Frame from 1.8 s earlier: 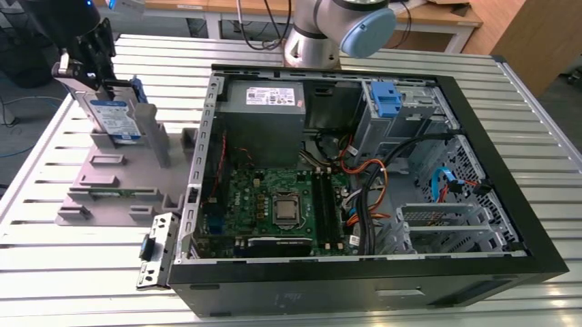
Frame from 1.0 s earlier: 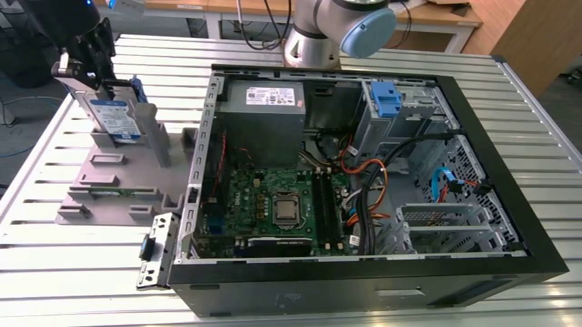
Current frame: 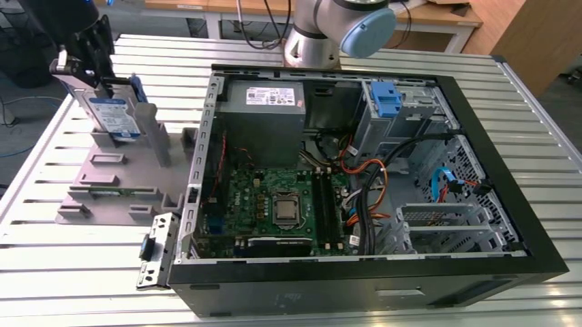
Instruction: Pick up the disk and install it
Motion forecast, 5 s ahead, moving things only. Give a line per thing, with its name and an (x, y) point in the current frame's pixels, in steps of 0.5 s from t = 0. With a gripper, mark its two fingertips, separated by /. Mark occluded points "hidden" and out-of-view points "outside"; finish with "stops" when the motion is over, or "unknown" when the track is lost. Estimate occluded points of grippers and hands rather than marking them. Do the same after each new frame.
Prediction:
hard drive in blue caddy: (109, 112) (109, 111) (108, 110) (108, 109) (107, 107) (106, 105) (104, 101) stops
black robot gripper: (105, 96)/(108, 87) (104, 95)/(107, 86) (103, 94)/(107, 85) (102, 93)/(106, 84) (101, 91)/(105, 83) (100, 89)/(104, 81) (98, 85)/(102, 77) stops

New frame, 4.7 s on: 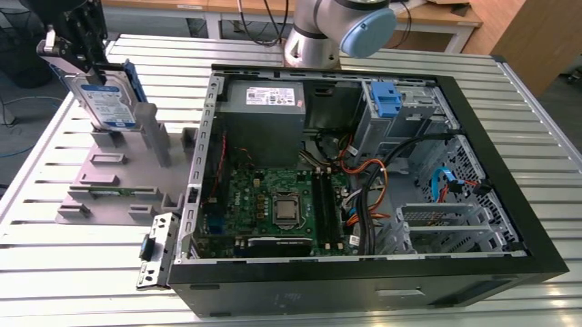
hard drive in blue caddy: (104, 99) (103, 98) (101, 94) (99, 90) (97, 85) (96, 84) (96, 82) (96, 82) stops
black robot gripper: (96, 83)/(100, 74) (96, 81)/(99, 73) (94, 77)/(97, 69) (91, 72)/(95, 64) (88, 67)/(92, 59) (87, 66)/(91, 57) (86, 64)/(90, 56) (86, 64)/(90, 55) stops

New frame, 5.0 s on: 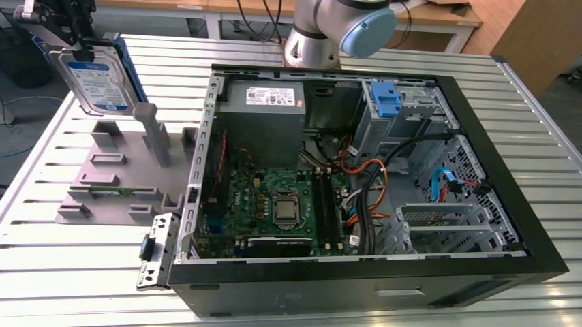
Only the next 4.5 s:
hard drive in blue caddy: (94, 78) (93, 77) (93, 76) (92, 74) (92, 73) (91, 70) (89, 67) stops
black robot gripper: (84, 60)/(87, 52) (83, 58)/(87, 50) (82, 57)/(86, 49) (82, 55)/(85, 47) (81, 54)/(85, 46) (79, 51)/(83, 43) (78, 47)/(81, 39) stops

